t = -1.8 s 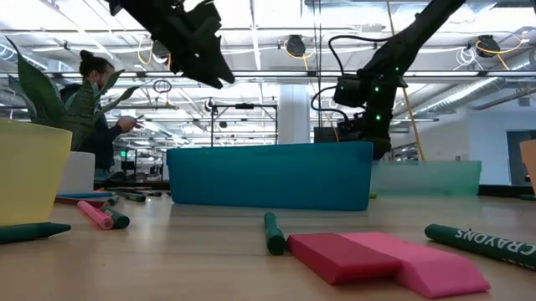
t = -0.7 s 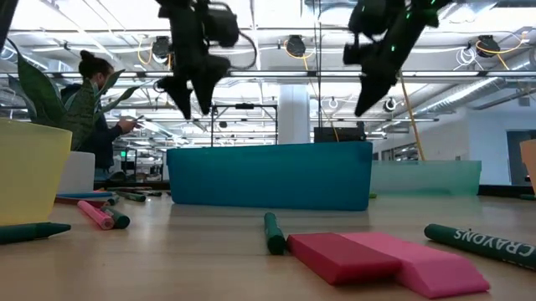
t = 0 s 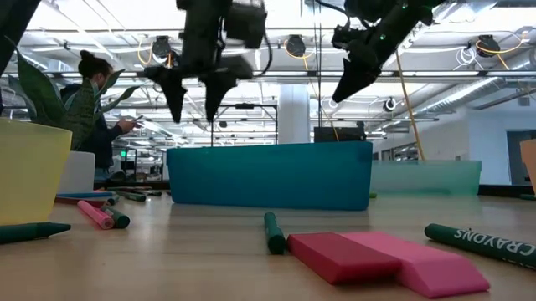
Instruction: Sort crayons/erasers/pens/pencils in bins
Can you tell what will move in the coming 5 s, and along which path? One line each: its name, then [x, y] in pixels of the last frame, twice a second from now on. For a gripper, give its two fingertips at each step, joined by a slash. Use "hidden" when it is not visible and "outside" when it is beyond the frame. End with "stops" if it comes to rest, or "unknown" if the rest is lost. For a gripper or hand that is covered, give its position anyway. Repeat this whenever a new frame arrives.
blue plastic bin: [271, 176] [271, 176] [271, 176] [271, 176] [271, 176] [289, 176] [312, 176] [335, 176] stops
robot's left gripper: [176, 122]/[207, 121] [142, 94]/[184, 101] [120, 119]/[161, 119] [106, 144]/[145, 149] [167, 132]/[185, 132] [154, 137]/[183, 135] [148, 148]/[185, 144] [122, 173]/[162, 172] [112, 189]/[150, 190] [117, 199]/[130, 198] [123, 199]/[126, 198]
robot's right gripper: [334, 100]/[336, 101] [332, 98]/[333, 99] [331, 88]/[333, 91] [320, 65]/[319, 76] [314, 139]/[311, 141] [379, 160]/[373, 161] [409, 155]/[400, 151] [387, 80]/[380, 86] [402, 68]/[392, 77] [407, 66]/[395, 75] [404, 60]/[393, 71]

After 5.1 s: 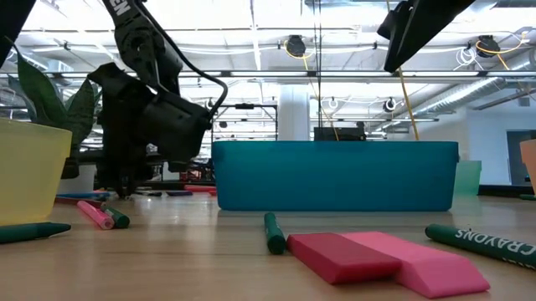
robot's left gripper: [124, 198]/[127, 198] [125, 198]/[127, 198] [138, 186]/[139, 186] [141, 174]/[142, 174] [106, 187]/[127, 185] [118, 202]/[131, 200] [119, 202]/[129, 202] [122, 202]/[124, 202] [124, 197]/[127, 197] [125, 186]/[127, 186] [124, 187]/[125, 187]
robot's right gripper: [404, 59]/[393, 70] [404, 59]/[392, 70] [401, 57]/[390, 69] [399, 75]/[388, 85] [400, 76]/[390, 86] [398, 75]/[388, 85] [391, 76]/[382, 86] [398, 70]/[387, 82] outside/[382, 16] outside/[389, 7] outside/[389, 7]

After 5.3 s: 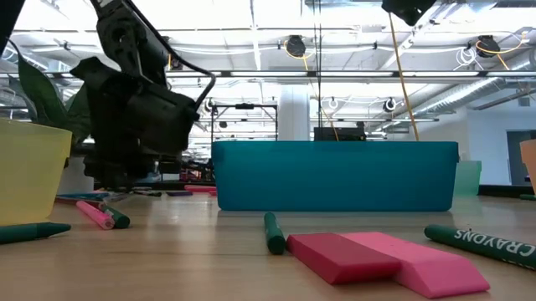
black pen: [117, 197] [117, 197] [119, 197] [120, 197] [120, 197] [122, 194] [135, 183] [159, 170] [176, 163] [162, 181] [151, 196]
robot's left gripper: [118, 193]/[129, 193] [120, 202]/[133, 202] [128, 204]/[130, 204] [127, 202]/[129, 202] [127, 198]/[130, 198] [134, 193]/[136, 193] [149, 175]/[151, 175] [177, 99]/[178, 99] [193, 54]/[194, 54] [185, 145]/[192, 143] [194, 171]/[194, 172]
robot's right gripper: outside/[389, 7] outside/[390, 8] outside/[389, 7] outside/[386, 2] outside/[386, 3] outside/[386, 3] outside/[386, 3] [366, 18]/[357, 36] [340, 15]/[334, 30] [351, 35]/[345, 51] [365, 33]/[356, 50]

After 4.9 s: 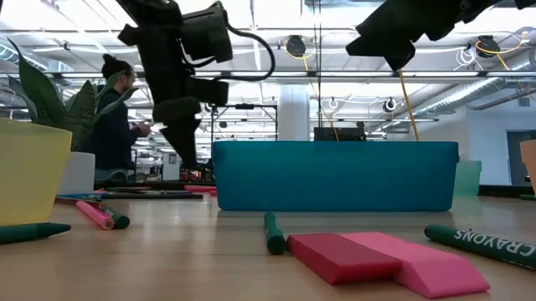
black pen: [151, 196] [151, 196] [147, 196] [145, 196] [146, 196] [146, 195] [141, 163] [177, 78] hidden hidden hidden
robot's left gripper: [193, 168]/[193, 169] [189, 189]/[189, 191] [176, 194]/[176, 196] [187, 199]/[186, 203] [191, 214]/[191, 216] [190, 214]/[190, 215] [201, 173]/[201, 173] [252, 61]/[252, 60] outside outside outside
robot's right gripper: [360, 34]/[352, 51] [360, 37]/[354, 55] [350, 36]/[347, 53] [349, 36]/[347, 53] [348, 37]/[346, 54] [348, 37]/[347, 54] [347, 36]/[345, 53] [303, 37]/[304, 57] outside outside outside

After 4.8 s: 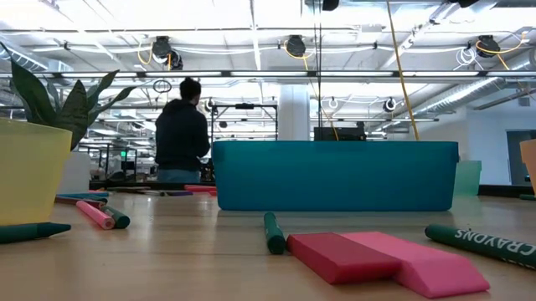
blue plastic bin: [335, 176] [335, 176] [335, 176] [335, 176] [336, 176] [338, 176] [340, 176] [342, 176] [342, 176] [354, 176] [363, 176]
robot's left gripper: outside outside outside [231, 12]/[231, 11] [208, 95]/[214, 91] [194, 107]/[199, 102] [201, 93]/[206, 86] [215, 83]/[220, 75] [221, 72]/[226, 63] [213, 37]/[217, 24] [210, 26]/[213, 12]
robot's right gripper: outside outside [310, 77]/[311, 84] [344, 165]/[339, 161] [355, 197]/[349, 187] [364, 204]/[357, 196] [371, 184]/[361, 182] [314, 187]/[320, 184] [331, 213]/[335, 208] [334, 202]/[334, 201] [329, 128]/[329, 128]

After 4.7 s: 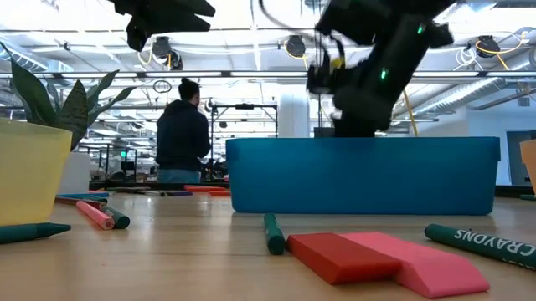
yellow plastic bin: [32, 171] [32, 171] [32, 171] [32, 171] [32, 171] [32, 171] [21, 170] [8, 168] stops
pink pencil: [95, 215] [95, 215] [95, 215] [95, 215] [95, 215] [95, 215] [95, 215] [95, 215] [100, 213] [112, 213] [135, 213]
dark green crayon: [115, 217] [115, 217] [115, 217] [115, 217] [115, 217] [115, 217] [115, 217] [115, 217] [140, 213] [159, 209] [170, 204]
robot's left gripper: [211, 27]/[214, 13] [209, 24]/[212, 10] [201, 15]/outside [206, 32]/[209, 19] [218, 83]/[223, 70] [158, 130]/[133, 117] [43, 154]/[2, 149] [96, 167]/[38, 164] [90, 216]/[59, 220] [114, 220]/[106, 222] [113, 217]/[111, 217]
robot's right gripper: [332, 175]/[332, 174] [333, 110]/[333, 110] [360, 115]/[360, 115] [395, 156]/[395, 156] [385, 163]/[386, 157] [367, 107]/[367, 104] [371, 94]/[368, 92] [388, 124]/[385, 121] [392, 101]/[384, 98] [384, 88]/[377, 87] [386, 89]/[379, 88]

